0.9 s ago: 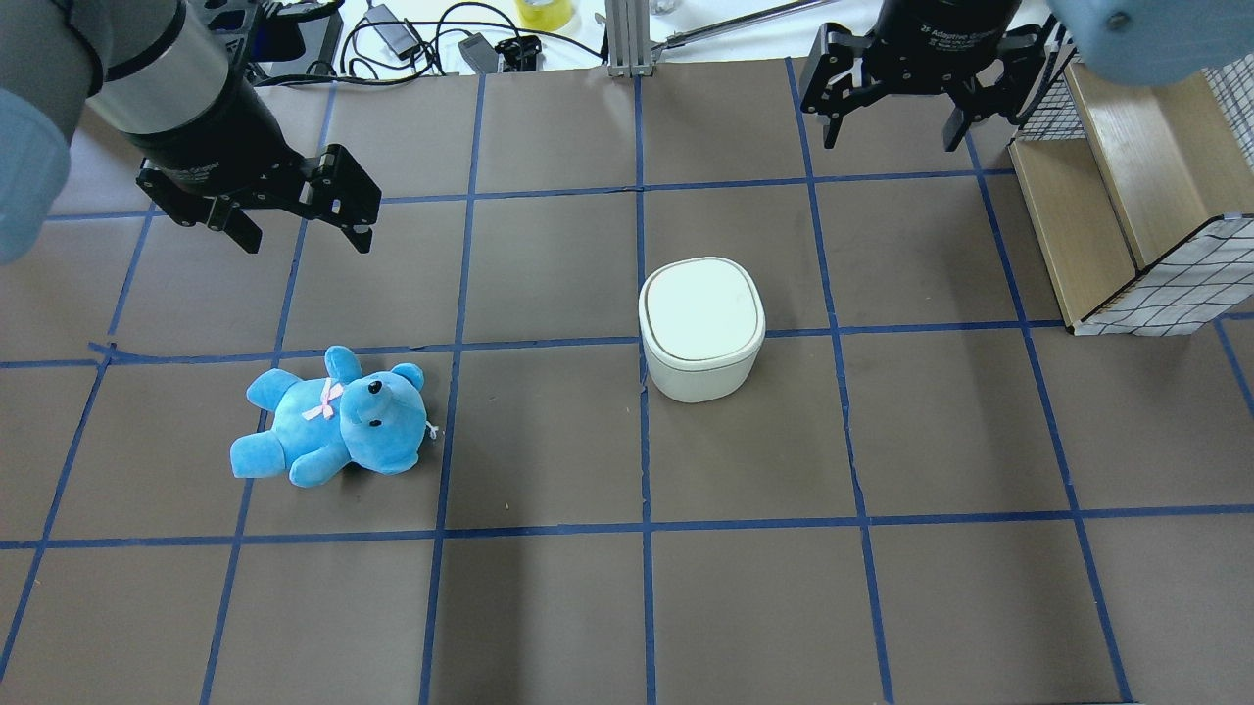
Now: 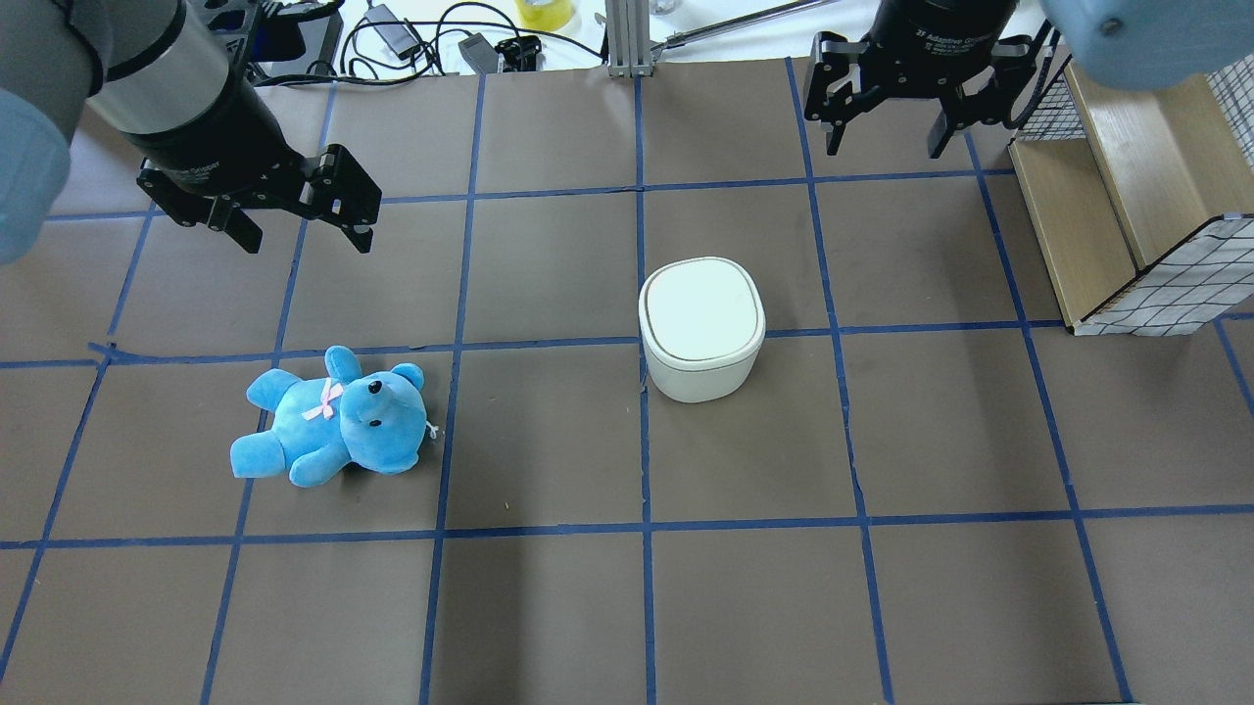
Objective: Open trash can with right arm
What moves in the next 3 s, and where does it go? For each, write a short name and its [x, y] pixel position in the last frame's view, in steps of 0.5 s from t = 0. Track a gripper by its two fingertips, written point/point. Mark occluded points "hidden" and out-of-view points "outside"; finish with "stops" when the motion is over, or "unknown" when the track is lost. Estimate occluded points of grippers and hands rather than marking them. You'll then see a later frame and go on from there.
right gripper: [833, 151]/[933, 155] [795, 194]/[816, 196] [744, 264]/[752, 265] [729, 301]/[737, 301] [729, 321]/[737, 321] [755, 236]/[817, 240] [782, 151]/[897, 159]

